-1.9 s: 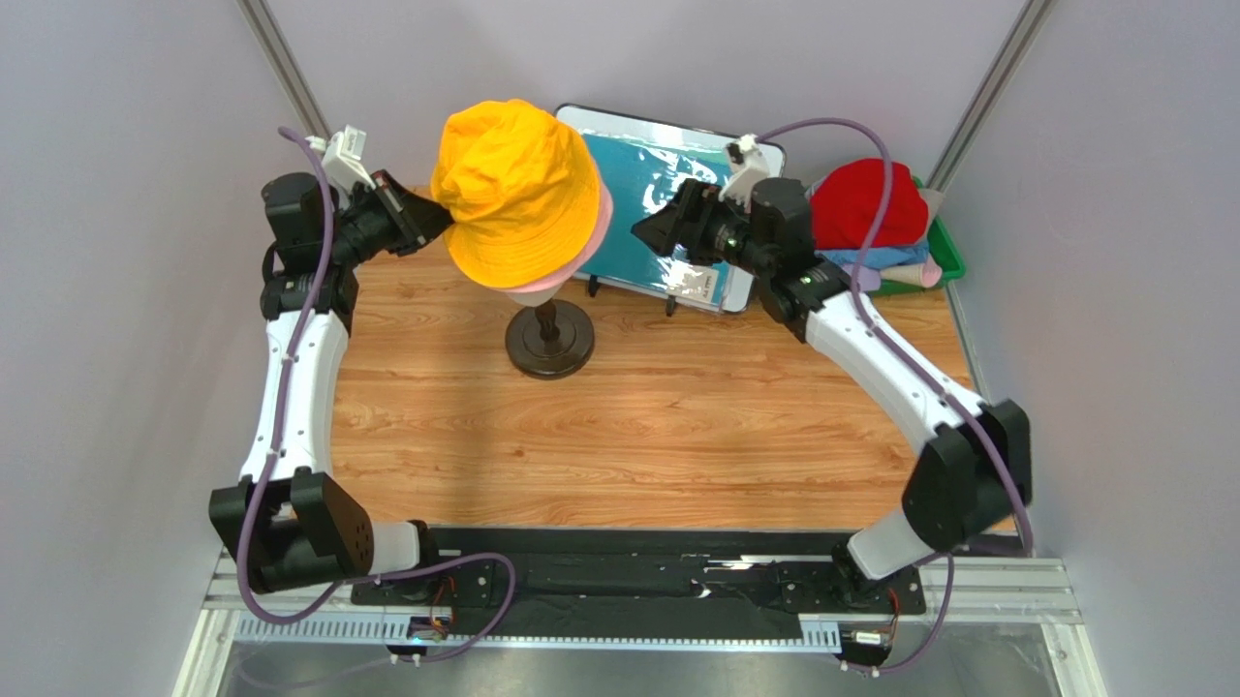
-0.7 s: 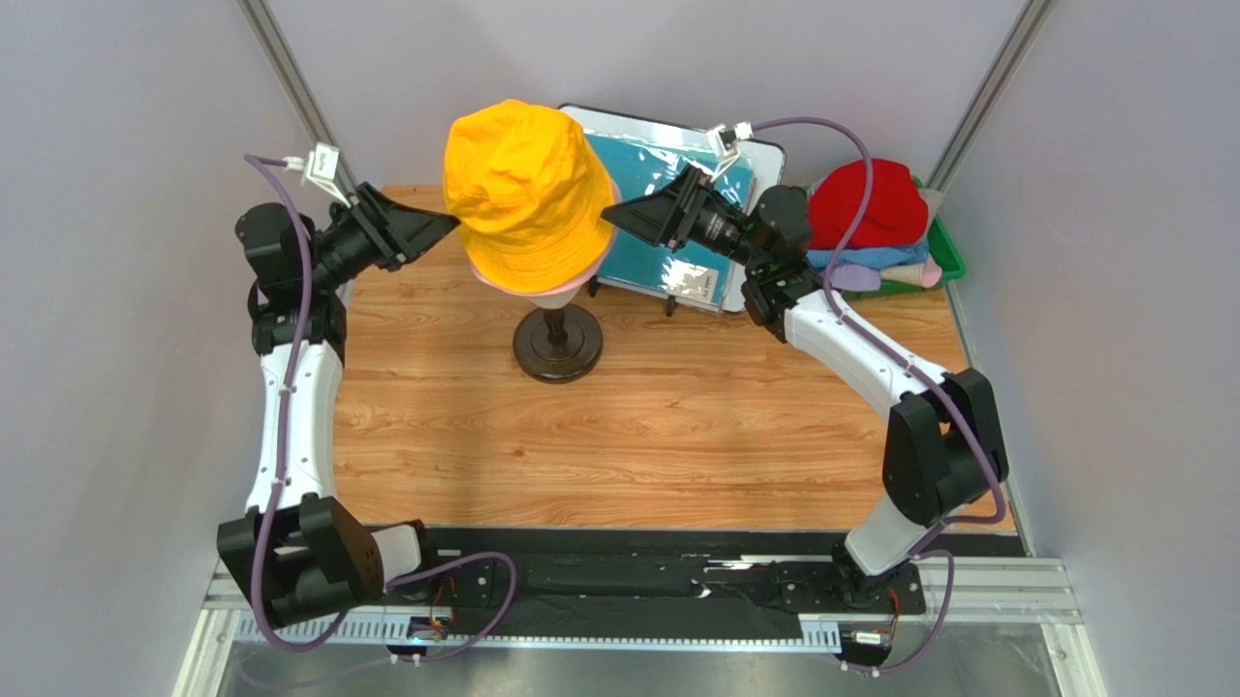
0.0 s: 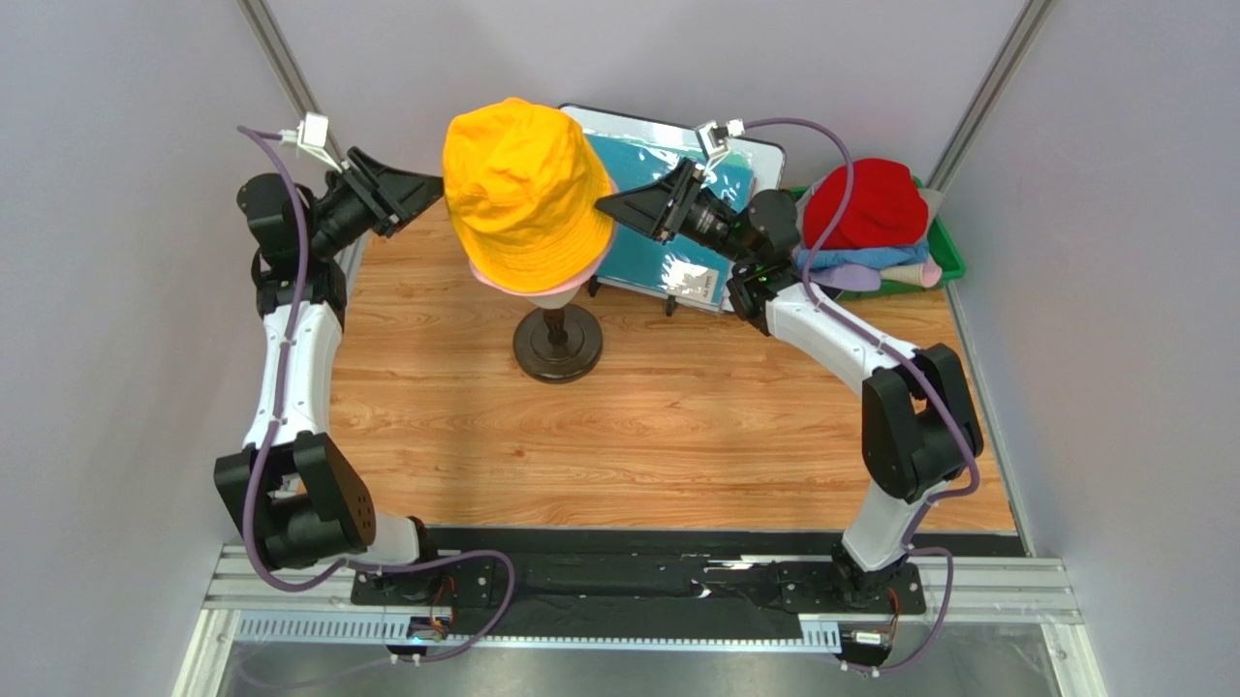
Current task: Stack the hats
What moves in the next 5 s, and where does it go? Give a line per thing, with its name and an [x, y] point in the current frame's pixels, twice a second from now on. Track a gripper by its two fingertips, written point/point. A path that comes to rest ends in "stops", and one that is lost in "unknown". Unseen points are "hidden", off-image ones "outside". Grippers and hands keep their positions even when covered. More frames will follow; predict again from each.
robot's left gripper: [440, 189]/[448, 180] [456, 178]/[456, 178] [464, 178]/[464, 178] [460, 193]/[460, 193] [433, 205]/[454, 192] [397, 215]/[436, 201] [387, 222]/[431, 209] [409, 216]/[458, 212] [433, 190]/[482, 187] [416, 184]/[469, 176] [391, 179]/[443, 167]
robot's right gripper: [596, 201]/[598, 204] [596, 202]/[596, 202] [604, 210]/[604, 210] [616, 216]/[616, 216] [615, 214]/[615, 214] [620, 226]/[628, 229] [617, 218]/[656, 227] [648, 189]/[688, 200] [595, 233]/[638, 240] [556, 288]/[599, 286] [526, 311]/[569, 300]

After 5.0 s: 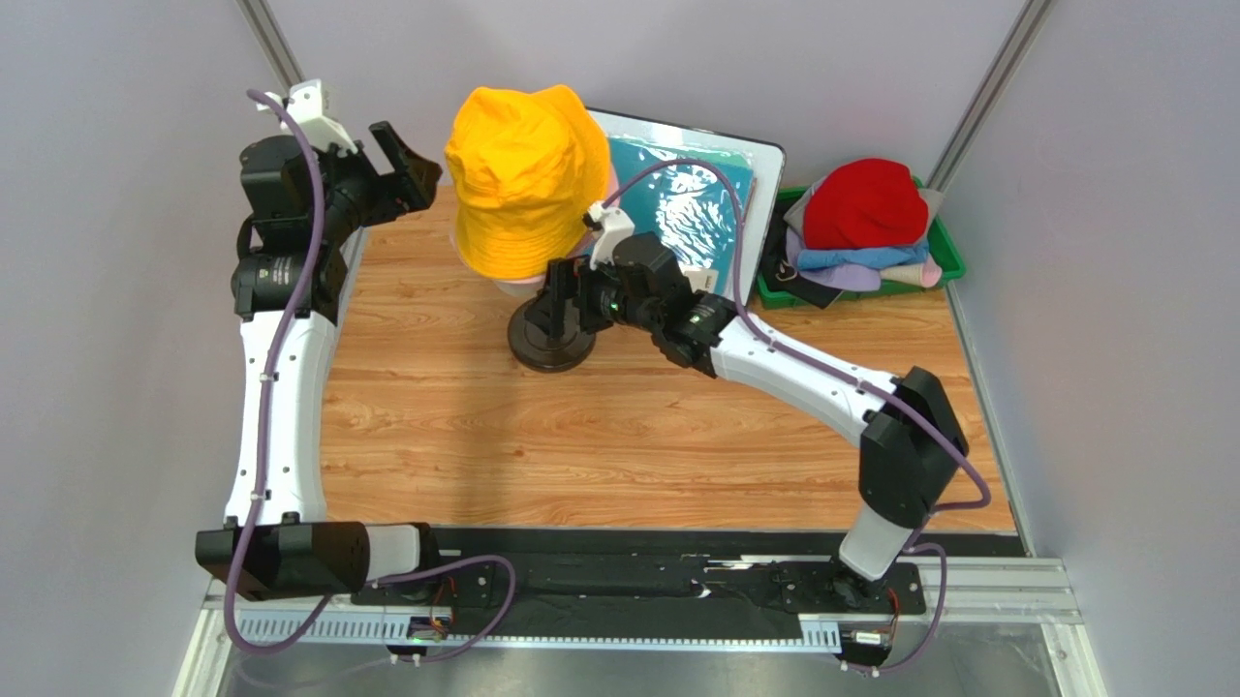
robot's left gripper: [386, 180]/[438, 166] [396, 173]/[452, 169] [454, 130]/[512, 137] [480, 137]/[534, 146] [480, 139]/[534, 148] [475, 143]/[531, 153] [471, 141]/[529, 151] [425, 137]/[493, 145] [369, 256]/[435, 252] [392, 277]/[454, 275] [408, 278]/[467, 278]
robot's right gripper: [529, 314]/[573, 302] [648, 220]/[685, 218] [627, 129]/[643, 134] [604, 132]/[612, 137] [593, 140]/[593, 140] [597, 153]/[597, 153] [599, 165]/[599, 165] [607, 214]/[619, 220] [736, 186]/[781, 194] [809, 242]/[847, 265] [845, 212]/[878, 239]

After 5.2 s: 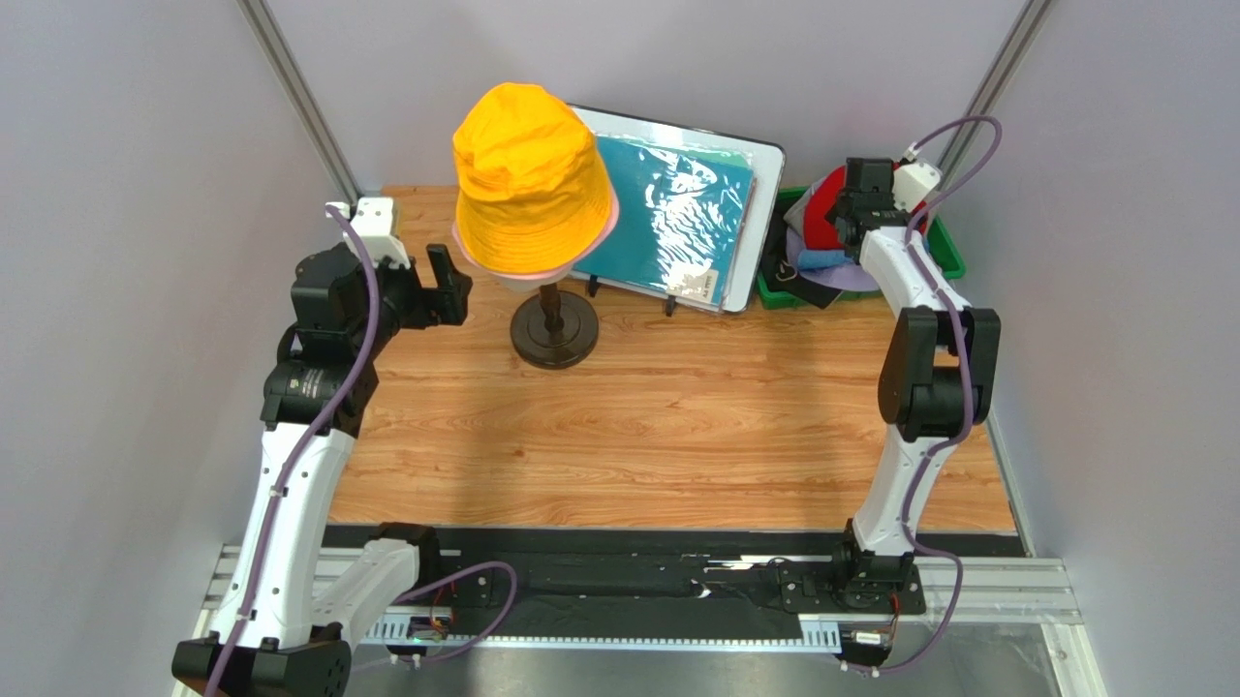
red bucket hat: [868, 205] [868, 205] [868, 205] [868, 205] [868, 205] [861, 202] [851, 198] [744, 272] [718, 309] stops
robot's left gripper: [411, 278]/[469, 279] [413, 278]/[471, 280] [416, 278]/[473, 280] [418, 278]/[475, 281] [420, 279]/[477, 281] [423, 279]/[479, 282] [451, 274]/[500, 282] [588, 322]/[617, 340] [643, 343]/[663, 336] [671, 358]/[690, 343] [677, 362]/[693, 346]
robot's right gripper: [851, 220]/[881, 246] [867, 225]/[883, 241] [873, 223]/[888, 238] [877, 224]/[890, 237] [884, 224]/[884, 224] [893, 197]/[893, 197] [883, 143]/[883, 143] [764, 227]/[764, 227] [739, 263]/[739, 263] stops

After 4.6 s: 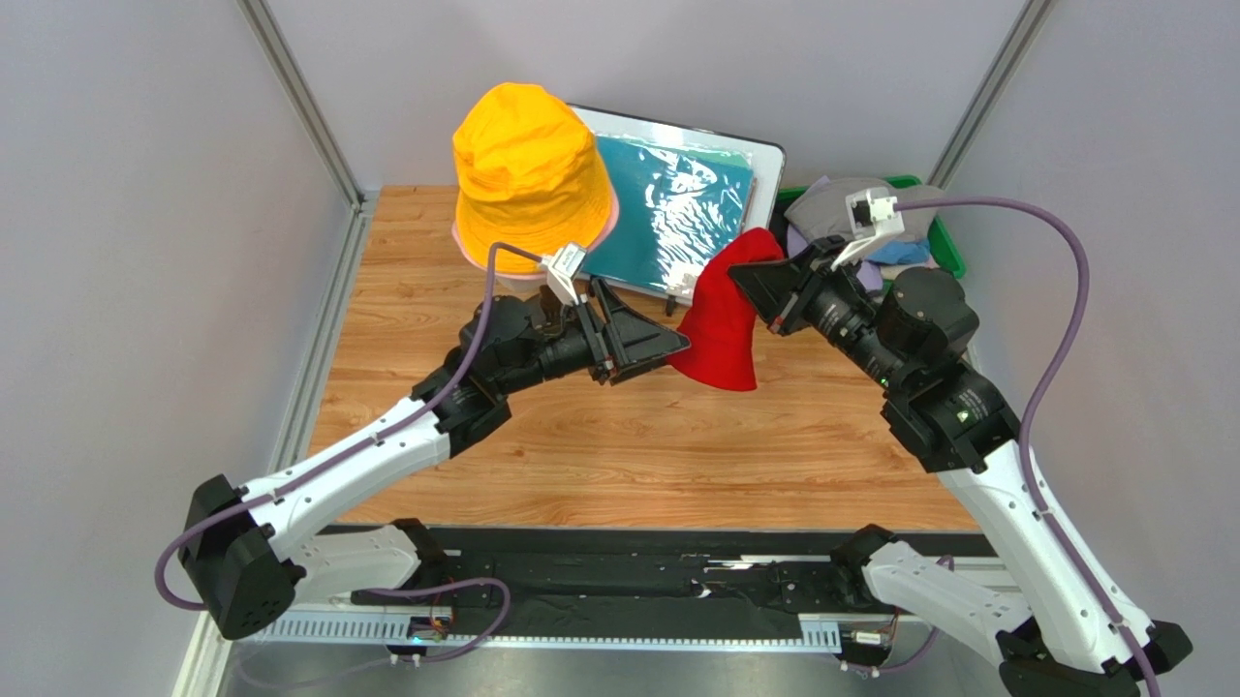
red bucket hat: [725, 314] [725, 316] [728, 318] [723, 324] [706, 301] [691, 222] [673, 160] [659, 135] [650, 102] [601, 47] [562, 29]
robot's left gripper: [672, 357]/[690, 341] [677, 365]/[693, 349] [684, 362]/[699, 347] [690, 315]/[694, 313] [699, 241]/[699, 241] [689, 145]/[689, 145] [673, 99]/[673, 99] [651, 79]/[651, 79] [609, 58]/[609, 58] [546, 9]/[546, 9] outside
robot's right gripper: [731, 271]/[731, 271] [735, 271]/[735, 271] [729, 277]/[729, 277] [744, 296]/[744, 296] [732, 312]/[758, 305] [717, 309]/[760, 296] [645, 279]/[691, 267] [613, 198]/[662, 193] [674, 173]/[674, 173] [656, 63]/[656, 63] [616, 31]/[616, 31]

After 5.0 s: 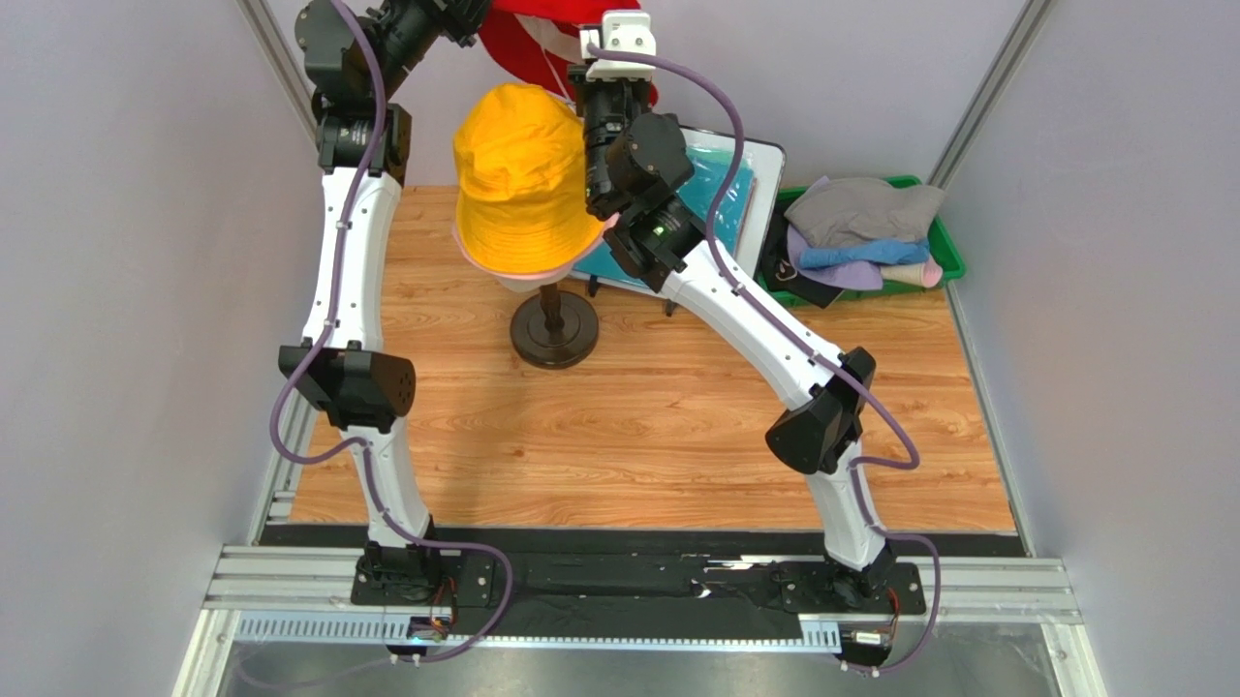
red bucket hat: [558, 27] [535, 53] [526, 83] [527, 64] [527, 27] [532, 26] [536, 65] [577, 68] [607, 66] [620, 61] [626, 48]
robot's left gripper: outside [471, 58]/[471, 58] [444, 104]/[444, 104] [465, 86]/[465, 86] [465, 3]/[465, 3] outside [504, 9]/[504, 9] outside [606, 3]/[606, 3] [606, 1]/[606, 1] [618, 10]/[618, 10]
robot's right gripper: [614, 30]/[614, 30] [591, 117]/[591, 117] [583, 135]/[583, 135] [596, 117]/[596, 117] [614, 19]/[614, 19] [635, 5]/[635, 5] [685, 31]/[685, 31] [617, 95]/[663, 77] [587, 112]/[642, 91] [654, 110]/[655, 110] [711, 58]/[711, 58]

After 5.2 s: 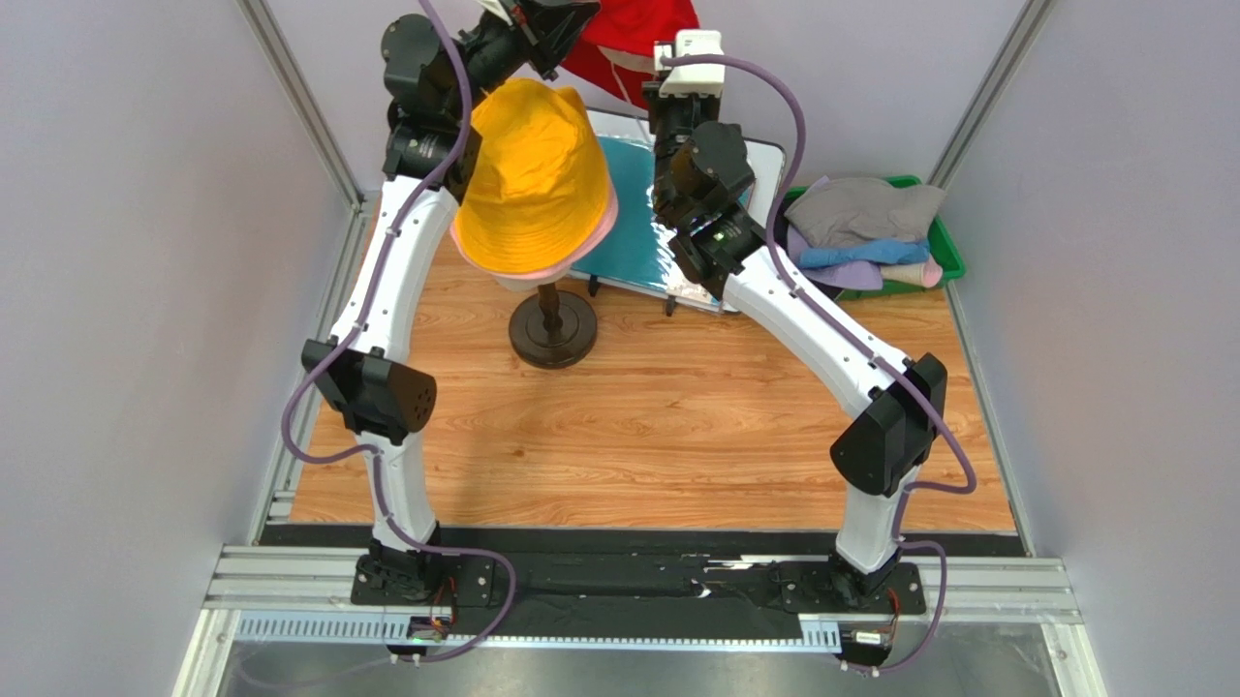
yellow bucket hat: [527, 178] [527, 180] [529, 184] [535, 186] [534, 187] [533, 188] [543, 189] [583, 199] [626, 216] [637, 217] [639, 219]
red bucket hat: [628, 39] [565, 50] [550, 87] [560, 122] [569, 116] [572, 112] [578, 110] [599, 107] [629, 119] [652, 137] [655, 149]
pink bucket hat: [533, 197] [533, 199] [535, 202] [539, 205] [541, 205] [541, 205] [550, 207] [589, 216] [630, 229] stops
mannequin head stand with dark round base: [544, 254] [544, 254] [546, 257] [549, 261] [550, 261] [550, 261] [559, 262] [593, 268] [629, 279] stops
robot's left gripper: outside [495, 14]/[495, 14] [463, 99]/[463, 99] [475, 151]/[475, 151] [421, 192]/[461, 176] [424, 244]/[461, 218] [444, 263]/[481, 237] [490, 275]/[530, 256] [535, 290]/[580, 281] [485, 252]/[534, 244] [535, 216]/[570, 208]
robot's right gripper: [688, 58]/[688, 58] [598, 89]/[598, 89] [578, 146]/[578, 146] [585, 185]/[585, 185] [609, 171]/[609, 171] [608, 170]/[608, 170] [609, 164]/[609, 164] [628, 150]/[628, 150] [666, 149]/[666, 149] [673, 202]/[673, 202] [666, 220]/[666, 220]

